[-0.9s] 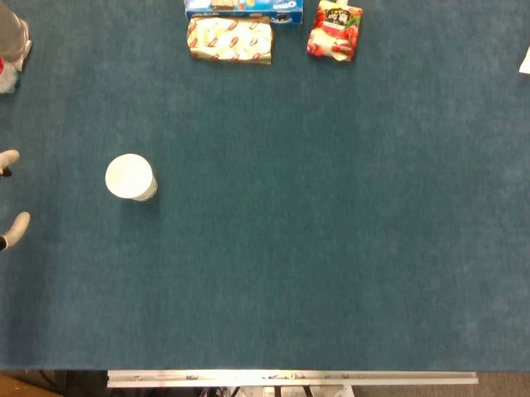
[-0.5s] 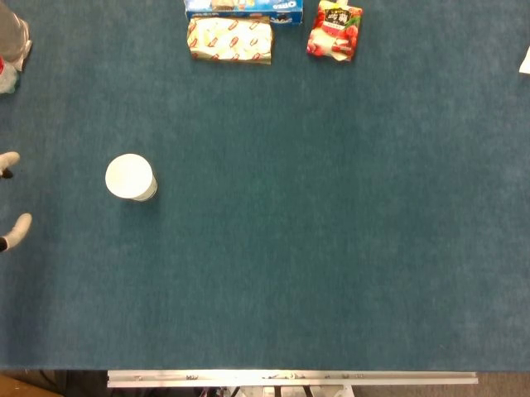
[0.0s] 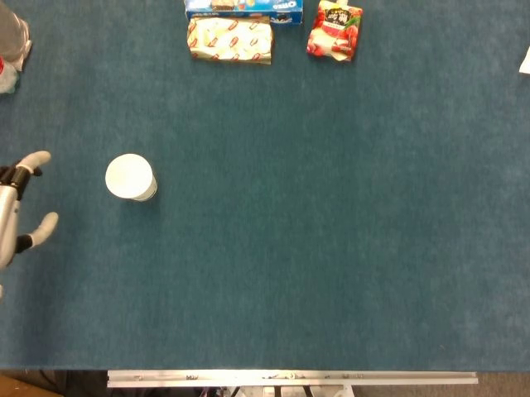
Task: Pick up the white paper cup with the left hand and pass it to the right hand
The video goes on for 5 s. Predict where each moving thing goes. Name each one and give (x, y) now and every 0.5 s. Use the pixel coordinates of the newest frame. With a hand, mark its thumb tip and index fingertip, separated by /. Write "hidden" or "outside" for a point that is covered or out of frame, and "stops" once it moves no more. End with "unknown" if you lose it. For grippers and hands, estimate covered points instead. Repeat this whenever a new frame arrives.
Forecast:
white paper cup: (131, 177) (131, 177) (131, 177) (131, 177) (131, 177) (131, 177) (131, 177) (131, 177) (132, 178) (137, 182) (171, 192)
left robot hand: (54, 215)/(48, 155) (113, 233)/(114, 168) (152, 241)/(163, 156) (156, 223)/(173, 140) (146, 218)/(163, 138) (141, 216)/(158, 143) (139, 209)/(155, 145) (138, 203)/(151, 151) (137, 203)/(148, 160) (143, 206)/(151, 166) (175, 216)/(185, 174)
right robot hand: outside outside outside outside (528, 201)/(528, 132) (528, 205)/(528, 134) (524, 209)/(528, 136) (523, 213)/(528, 138) (521, 214)/(528, 139) (517, 213)/(528, 138) (480, 216)/(492, 136)

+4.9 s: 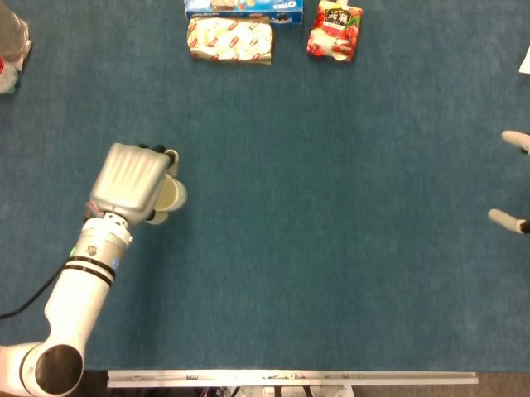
white paper cup: (160, 189) (218, 203) (262, 221) (297, 242) (324, 255) (338, 260) (345, 265) stops
left robot hand: (164, 213)/(172, 171) (219, 229)/(234, 186) (260, 247)/(283, 205) (293, 269)/(321, 228) (318, 282)/(349, 241) (332, 287)/(365, 247) (338, 292)/(373, 254) (342, 294)/(379, 258) (341, 295)/(389, 257) (340, 295)/(392, 252) (338, 294)/(391, 251)
right robot hand: (491, 213)/(504, 135) (435, 227)/(443, 141) (376, 248)/(379, 157) (339, 267)/(336, 175) (324, 282)/(317, 189) (319, 291)/(308, 199) (323, 288)/(303, 224) (328, 284)/(308, 238) (330, 282)/(312, 240) stops

